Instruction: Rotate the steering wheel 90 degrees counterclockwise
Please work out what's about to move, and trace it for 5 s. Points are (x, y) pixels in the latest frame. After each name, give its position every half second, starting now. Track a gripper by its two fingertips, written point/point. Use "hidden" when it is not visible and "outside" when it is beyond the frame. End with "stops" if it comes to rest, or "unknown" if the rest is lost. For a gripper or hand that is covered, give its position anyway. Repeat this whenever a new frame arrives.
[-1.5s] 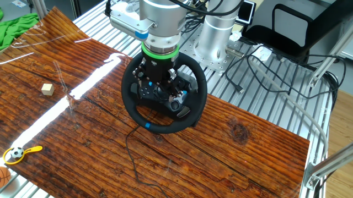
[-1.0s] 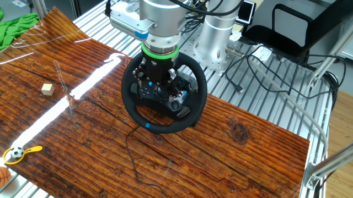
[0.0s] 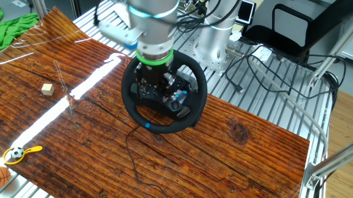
black two-finger gripper: (145, 94)/(164, 102) (149, 96)/(160, 100) (153, 97)/(156, 98) (156, 97)/(159, 98) (164, 93)/(167, 95) (175, 88)/(178, 89) (181, 87)/(184, 89) (186, 90)/(189, 91) (190, 89)/(192, 90) (191, 90)/(194, 91) (192, 92)/(195, 92)

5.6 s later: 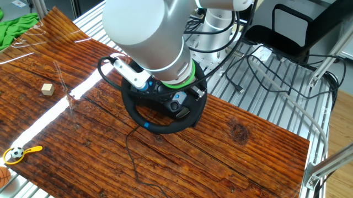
black two-finger gripper: (194, 95)/(196, 95) (194, 96)/(196, 97) (193, 99)/(195, 99) (192, 100)/(195, 100) (193, 98)/(195, 99) (194, 97)/(196, 97) (195, 97)/(197, 96) (196, 97)/(197, 96) (195, 98)/(197, 98) (195, 101)/(196, 100) (193, 104)/(195, 103)

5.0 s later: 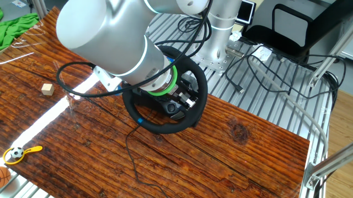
black two-finger gripper: (193, 104)/(195, 103) (192, 106)/(194, 105) (191, 106)/(193, 106) (191, 107)/(192, 106) (190, 108)/(192, 108) (189, 110)/(191, 109) (188, 111)/(190, 111) (186, 113)/(188, 113) (185, 113)/(187, 113) (185, 114)/(187, 114) (185, 110)/(187, 110)

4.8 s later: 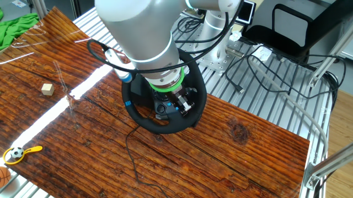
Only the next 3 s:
black two-finger gripper: (184, 114)/(186, 114) (185, 105)/(187, 105) (185, 98)/(187, 99) (181, 90)/(183, 91) (173, 85)/(176, 86) (162, 85)/(165, 86) (154, 85)/(157, 86)

